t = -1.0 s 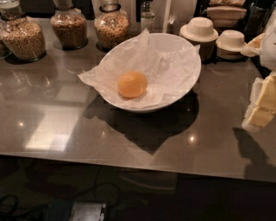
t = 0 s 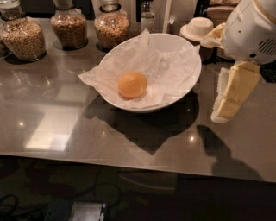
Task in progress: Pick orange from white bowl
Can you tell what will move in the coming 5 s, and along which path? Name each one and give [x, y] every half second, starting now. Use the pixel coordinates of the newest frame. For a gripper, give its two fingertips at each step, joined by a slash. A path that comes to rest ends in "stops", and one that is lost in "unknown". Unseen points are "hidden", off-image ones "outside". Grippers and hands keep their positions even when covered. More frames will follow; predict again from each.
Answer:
robot gripper: [218, 119]/[202, 44] [177, 103]/[163, 38] [146, 88]/[139, 38] [141, 87]/[139, 41] [136, 87]/[139, 44] [133, 89]/[139, 50] [135, 94]/[141, 60] [138, 92]/[142, 59] [131, 94]/[135, 64] [129, 95]/[134, 69] [128, 97]/[134, 76]

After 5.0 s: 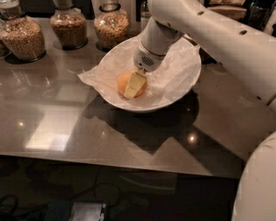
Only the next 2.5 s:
orange: [132, 84] [133, 82] [135, 80] [136, 73] [139, 58] [141, 47]
robot gripper: [128, 97]/[134, 76] [130, 95]/[136, 74] [131, 93]/[137, 73] [133, 89]/[138, 64] [135, 79]/[139, 43] [137, 73]/[139, 28]

